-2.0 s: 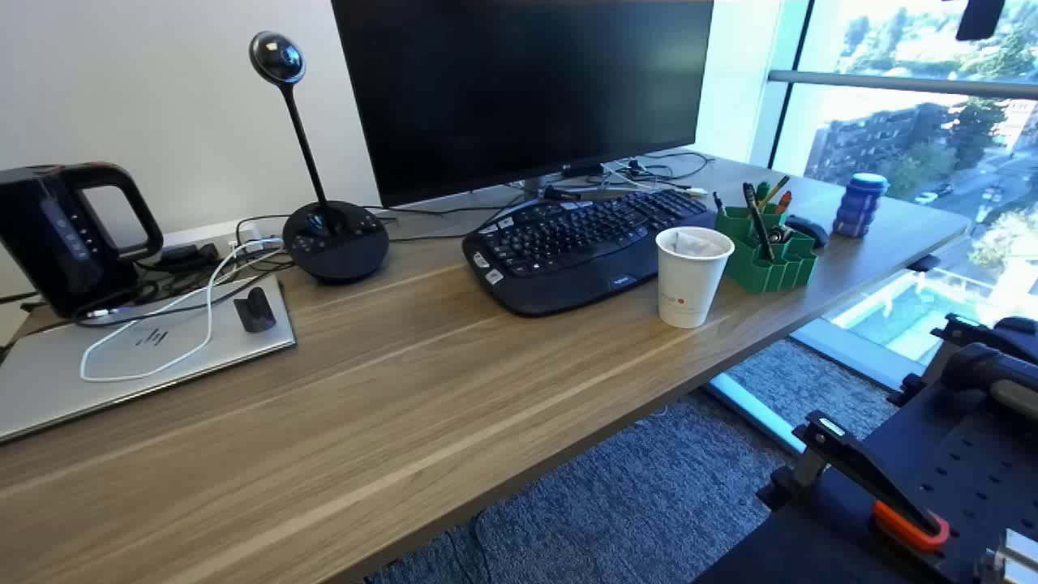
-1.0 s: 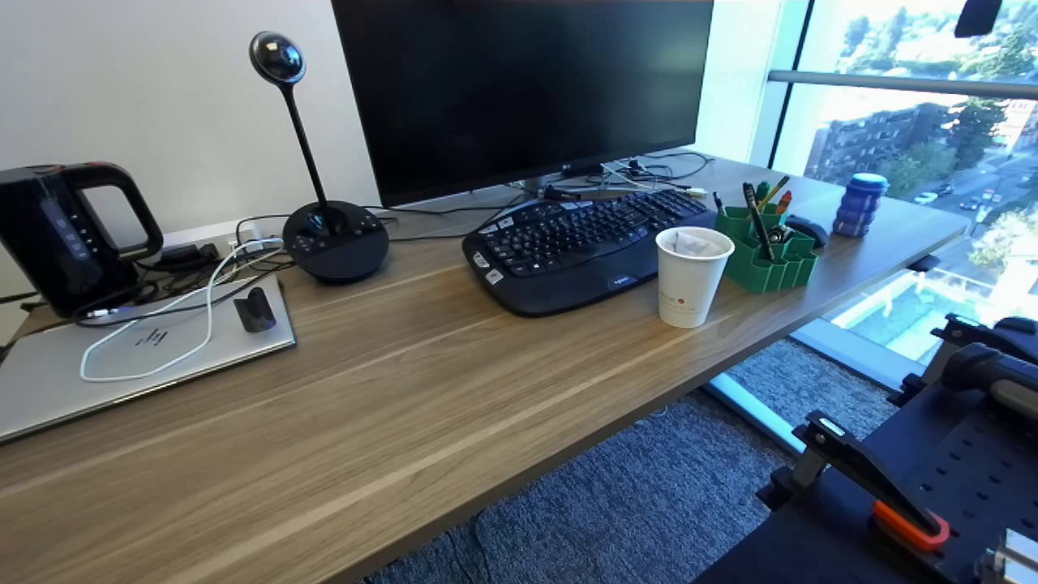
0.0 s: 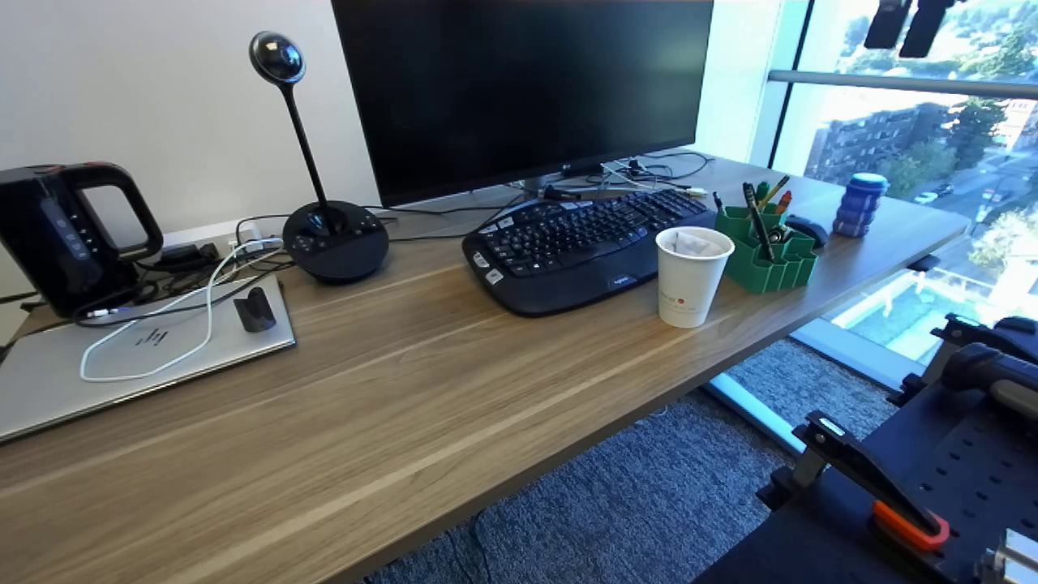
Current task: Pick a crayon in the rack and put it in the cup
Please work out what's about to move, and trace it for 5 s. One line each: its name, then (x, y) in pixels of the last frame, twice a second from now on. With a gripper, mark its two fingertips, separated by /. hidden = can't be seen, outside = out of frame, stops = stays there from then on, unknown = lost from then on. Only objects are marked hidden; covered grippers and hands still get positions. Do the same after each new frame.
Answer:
gripper: (910, 59)/(879, 53) (901, 72)/(861, 82) (904, 81)/(854, 90) (901, 76)/(840, 83) (889, 88)/(823, 94) (864, 109)/(798, 112) (858, 128)/(793, 130) (853, 140)/(788, 141) (851, 163)/(787, 164) (847, 171)/(784, 173) (842, 167)/(780, 169)

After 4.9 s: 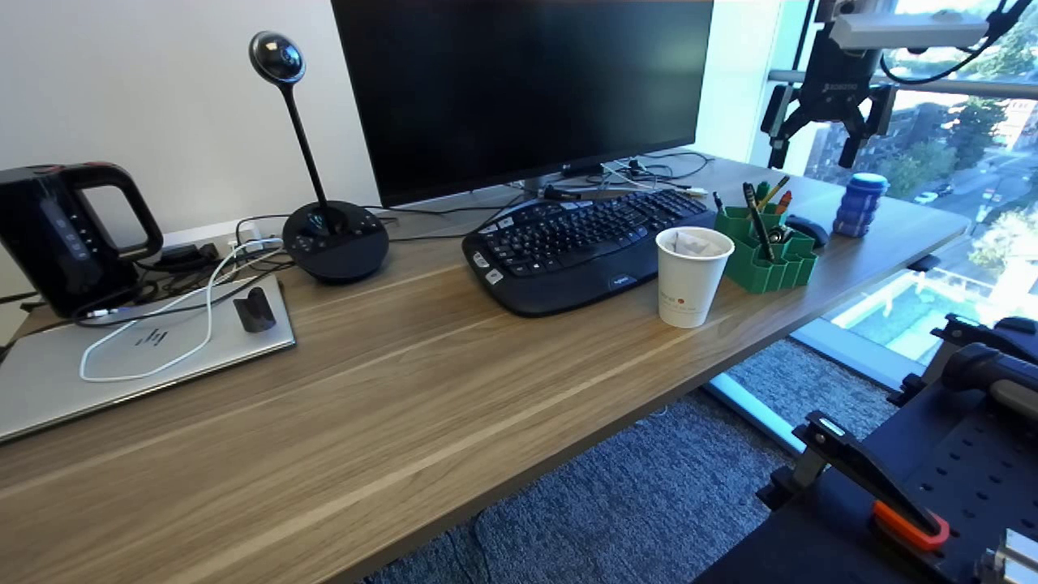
gripper: (842, 167)/(780, 169) (842, 167)/(780, 169) (842, 169)/(780, 171) (841, 169)/(779, 171) (834, 180)/(774, 182) (829, 180)/(769, 183) (828, 191)/(768, 194) (820, 198)/(765, 201) (801, 206)/(776, 207) (788, 203)/(778, 203) (788, 202)/(777, 202)

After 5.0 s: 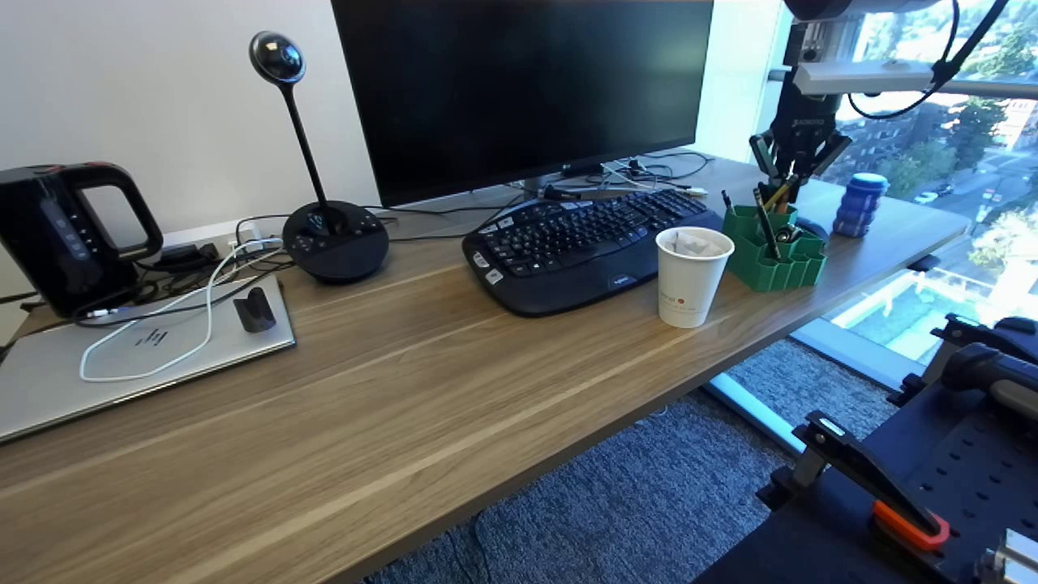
orange crayon: (775, 222) (770, 211) (767, 193) (763, 169) (760, 158) (762, 160) (759, 169) (737, 168) (722, 180) (710, 195) (702, 222)
gripper: (788, 202)/(777, 202) (782, 191)/(772, 191) (778, 176)/(768, 177) (777, 148)/(767, 148) (774, 130)/(764, 129) (780, 127)/(770, 127) (781, 138)/(771, 138) (754, 135)/(745, 135) (729, 137)/(720, 137) (717, 164)/(708, 164) (721, 167)/(712, 168)

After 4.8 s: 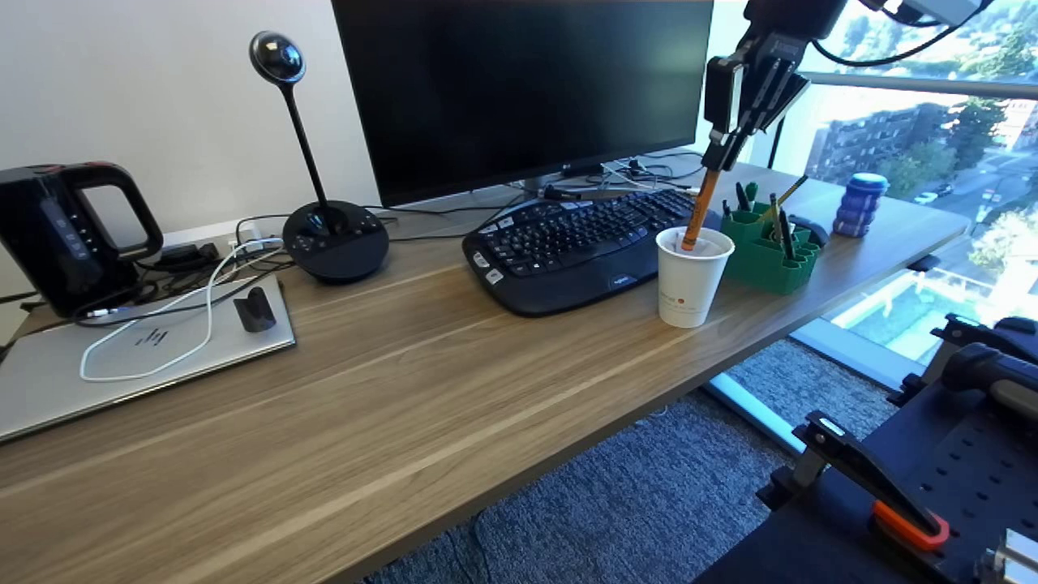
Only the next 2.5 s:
orange crayon: (702, 204) (702, 247) (702, 268) stops
gripper: (719, 168)/(710, 168) (727, 164)/(710, 165) (746, 152)/(703, 152) (775, 137)/(725, 137) (861, 134)/(806, 136) (895, 136)/(836, 142)

